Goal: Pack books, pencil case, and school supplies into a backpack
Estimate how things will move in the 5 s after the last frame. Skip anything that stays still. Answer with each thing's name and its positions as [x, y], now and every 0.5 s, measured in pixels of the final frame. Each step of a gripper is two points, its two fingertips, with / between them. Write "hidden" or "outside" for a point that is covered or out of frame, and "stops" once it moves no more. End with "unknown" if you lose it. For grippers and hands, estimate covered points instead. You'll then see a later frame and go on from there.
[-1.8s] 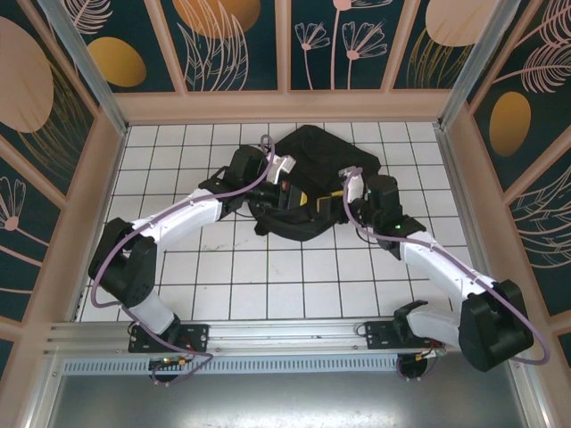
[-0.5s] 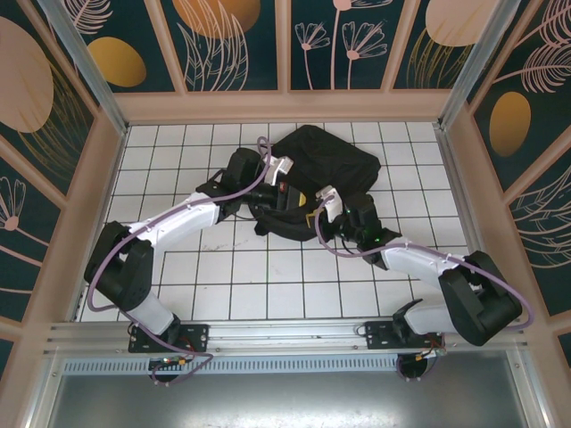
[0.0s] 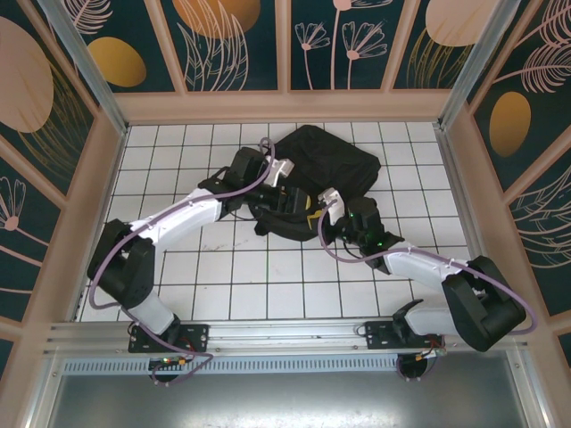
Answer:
robot's left gripper: [295, 203]/[310, 204] [308, 213]/[314, 214] [313, 215]/[313, 215] [313, 216]/[314, 216] [308, 219]/[308, 219] [308, 217]/[308, 217] [305, 221]/[306, 221] [295, 225]/[295, 225] [286, 218]/[287, 218] stops
robot's right gripper: [322, 209]/[323, 209] [321, 210]/[322, 209] [321, 210]/[322, 210] [321, 206]/[337, 201] [371, 186]/[383, 194] [350, 202]/[360, 211] [331, 214]/[332, 215] [339, 213]/[339, 213] [359, 211]/[360, 212] [368, 203]/[376, 211] [329, 195]/[336, 210]

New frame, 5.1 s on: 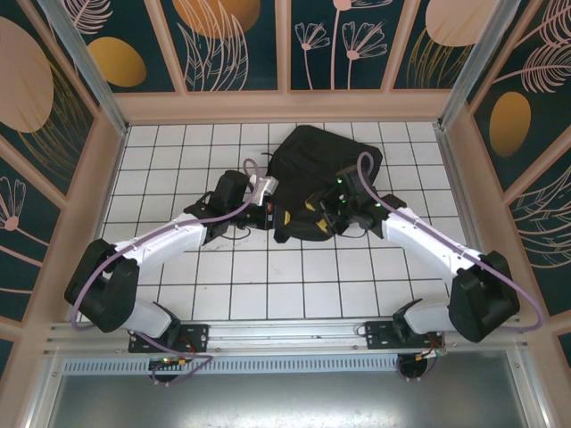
black backpack: [321, 183] [321, 183] [316, 185] [307, 188] [311, 190] [315, 188] [310, 189] [310, 189] [313, 188] [315, 187] [319, 185]
robot's left gripper: [289, 218]/[290, 218] [289, 217]/[290, 217] [284, 225]/[284, 225] [276, 232]/[276, 232] [277, 231]/[278, 232] [279, 226]/[279, 226] [290, 212]/[290, 212] [291, 218]/[291, 218] [290, 219]/[290, 219] [286, 220]/[287, 220] [293, 213]/[293, 213]
robot's right gripper: [324, 198]/[331, 214] [312, 209]/[317, 226] [311, 213]/[311, 214] [306, 219]/[306, 220] [340, 222]/[341, 222] [352, 216]/[357, 219] [323, 208]/[333, 226] [315, 216]/[318, 229] [316, 222]/[316, 223] [332, 222]/[332, 223] [341, 221]/[342, 222]

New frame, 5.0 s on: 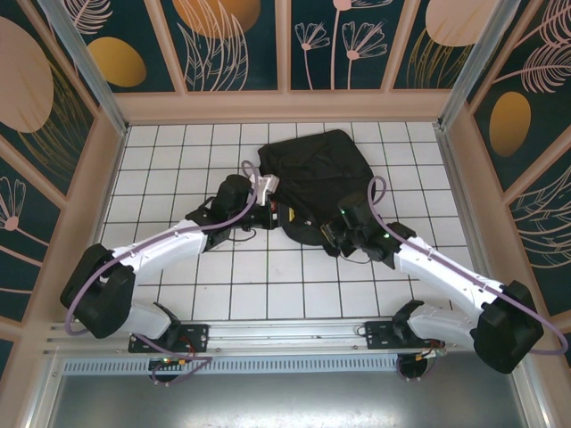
robot's left gripper: [293, 213]/[293, 213] [298, 202]/[298, 202] [307, 201]/[307, 201] [312, 202]/[312, 202] [308, 210]/[308, 210] [304, 227]/[308, 227] [285, 222]/[303, 225] [293, 221]/[311, 220] [303, 230]/[315, 227] [310, 228]/[310, 228] [305, 222]/[306, 222]
robot's right gripper: [341, 221]/[342, 222] [346, 214]/[346, 214] [345, 208]/[350, 218] [337, 208]/[342, 223] [336, 216]/[336, 216] stops

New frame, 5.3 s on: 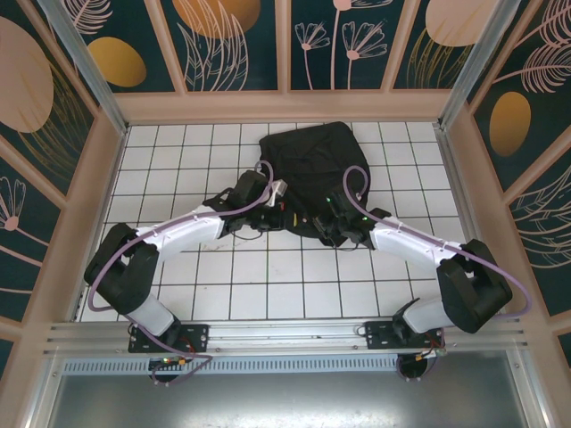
robot's left gripper: [296, 222]/[296, 222] [290, 216]/[290, 216] [283, 212]/[296, 211] [278, 228]/[296, 233] [301, 233]/[312, 235] [307, 240]/[315, 239] [313, 234]/[318, 233] [309, 233]/[309, 233] [300, 220]/[300, 220] [296, 215]/[296, 215] [306, 203]/[306, 203]
robot's right gripper: [333, 217]/[333, 218] [333, 216]/[334, 217] [333, 217]/[334, 218] [332, 218]/[332, 218] [330, 217]/[331, 218] [330, 217]/[331, 218] [329, 217]/[330, 217] [330, 217]/[330, 217] [334, 216]/[334, 217] [337, 213]/[337, 214] [331, 195]/[343, 204]

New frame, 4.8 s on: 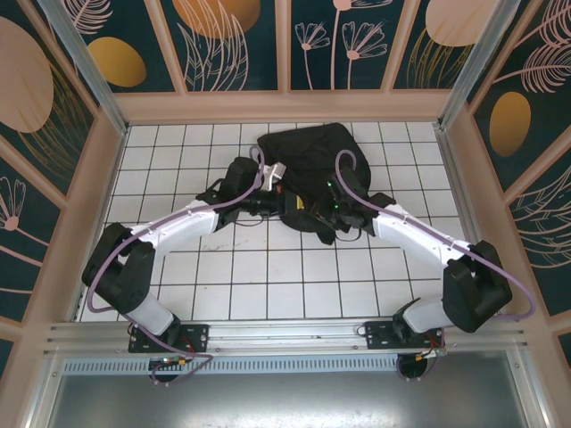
black backpack: [316, 177] [315, 179] [311, 186] [307, 192] [307, 195] [308, 196] [310, 197] [314, 202] [312, 198] stops
robot's left gripper: [302, 204]/[302, 204] [305, 209]/[305, 209] [290, 225]/[290, 225] [287, 226]/[288, 226] [291, 219]/[291, 219] [279, 211]/[279, 210] [274, 203]/[274, 202] [269, 185]/[269, 185] [265, 176]/[265, 176] [259, 174]/[271, 168] [192, 148]/[224, 143]
robot's right gripper: [333, 204]/[339, 209] [322, 191]/[334, 191] [316, 220]/[325, 211] [302, 229]/[306, 223] [303, 225]/[303, 225] [306, 227]/[306, 226] [310, 226]/[310, 225] [315, 238]/[315, 237] [305, 233]/[311, 222] [309, 207]/[333, 186] [351, 166]/[388, 166]

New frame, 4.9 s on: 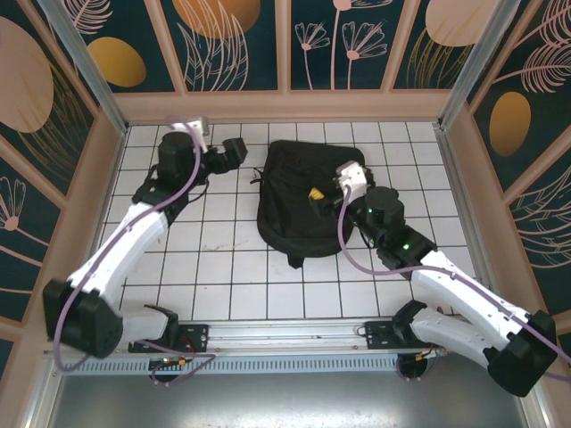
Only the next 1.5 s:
robot's left gripper: [214, 147]/[242, 142] [150, 205]/[181, 195] [150, 202]/[181, 194] [151, 196]/[183, 190]
robot's right gripper: [333, 178]/[369, 170] [422, 170]/[452, 187] [411, 204]/[437, 220] [403, 192]/[431, 205]

